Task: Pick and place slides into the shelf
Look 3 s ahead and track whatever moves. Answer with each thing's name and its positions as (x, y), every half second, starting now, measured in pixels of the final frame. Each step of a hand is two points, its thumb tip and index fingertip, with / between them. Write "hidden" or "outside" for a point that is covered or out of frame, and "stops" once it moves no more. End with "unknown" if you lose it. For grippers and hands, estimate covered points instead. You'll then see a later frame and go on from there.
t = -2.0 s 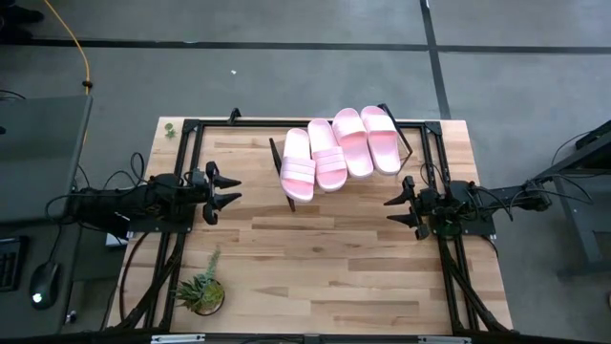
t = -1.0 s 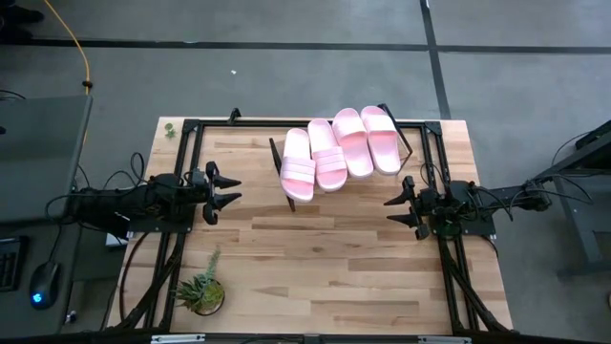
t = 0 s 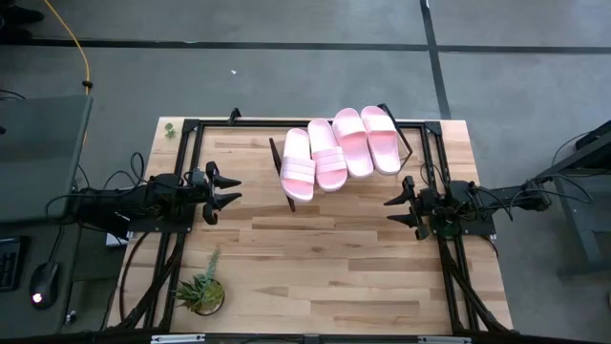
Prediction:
human hand: outside (14, 295)/(31, 277) (19, 284)/(36, 265) stops

